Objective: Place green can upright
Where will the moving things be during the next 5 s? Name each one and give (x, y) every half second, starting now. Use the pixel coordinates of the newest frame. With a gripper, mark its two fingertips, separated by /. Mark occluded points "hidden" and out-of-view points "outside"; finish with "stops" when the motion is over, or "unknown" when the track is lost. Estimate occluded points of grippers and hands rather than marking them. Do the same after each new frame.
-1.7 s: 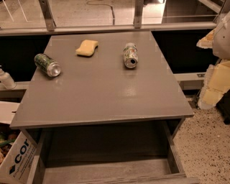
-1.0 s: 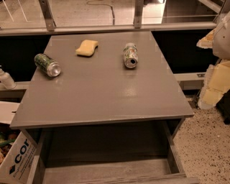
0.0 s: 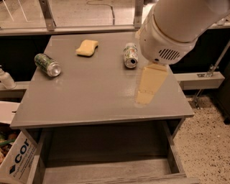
robot gripper: (140, 105)/(136, 36) (134, 96)/(132, 31) (123, 87)/(122, 28) (112, 82)/(112, 29) (106, 82)/(105, 31) (101, 82)/(99, 32) (96, 78)/(85, 33) (92, 74)/(68, 37) (88, 72)/(52, 45) (86, 70)/(47, 46) (83, 68)/(41, 47)

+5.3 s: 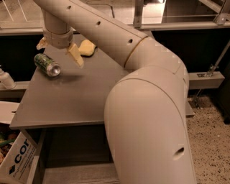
green can: (47, 65) (47, 65) (47, 65) (47, 65) (47, 65) (47, 65) (47, 65) (47, 65) (47, 65) (43, 66) (41, 66)
robot gripper: (82, 67)/(38, 48) (79, 64)/(32, 49) (76, 61)/(26, 53) (72, 59)/(23, 59) (68, 55)/(20, 63) (66, 52)/(20, 65) (65, 51)/(21, 68) (64, 53)/(22, 73) (60, 54)/(27, 76) (51, 59)/(33, 72) (49, 59)/(32, 71)

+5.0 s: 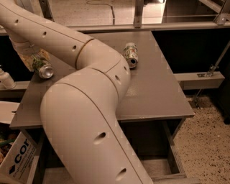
green can: (41, 66) (43, 62) (46, 59) (50, 58) (53, 57) (56, 63) (59, 69) (60, 68) (57, 67) (57, 65) (62, 63)
robot gripper: (49, 59)/(32, 71) (51, 55)/(32, 65) (55, 51)/(33, 60) (60, 50)/(37, 57) (62, 50)/(39, 56) (62, 55)/(43, 61) (61, 60)/(46, 67) (61, 58)/(47, 66) (59, 57)/(44, 65) (59, 56)/(44, 64) (63, 54)/(49, 61)

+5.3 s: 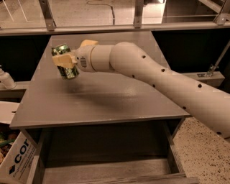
green can: (65, 62) (65, 62) (65, 63) (68, 62) (70, 59) (72, 58) (73, 62) (73, 70) (73, 76) stops
robot gripper: (65, 52)/(53, 59) (65, 52)/(52, 59) (66, 52)/(52, 60) (72, 51)/(58, 61) (75, 49)/(60, 59) (76, 47)/(62, 59) (75, 50)/(63, 65) (74, 57)/(63, 73) (75, 64)/(63, 78) stops

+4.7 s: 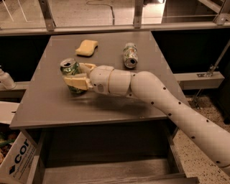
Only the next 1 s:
robot gripper: (76, 64)/(64, 79) (79, 64)/(64, 81) (89, 61)/(67, 87)

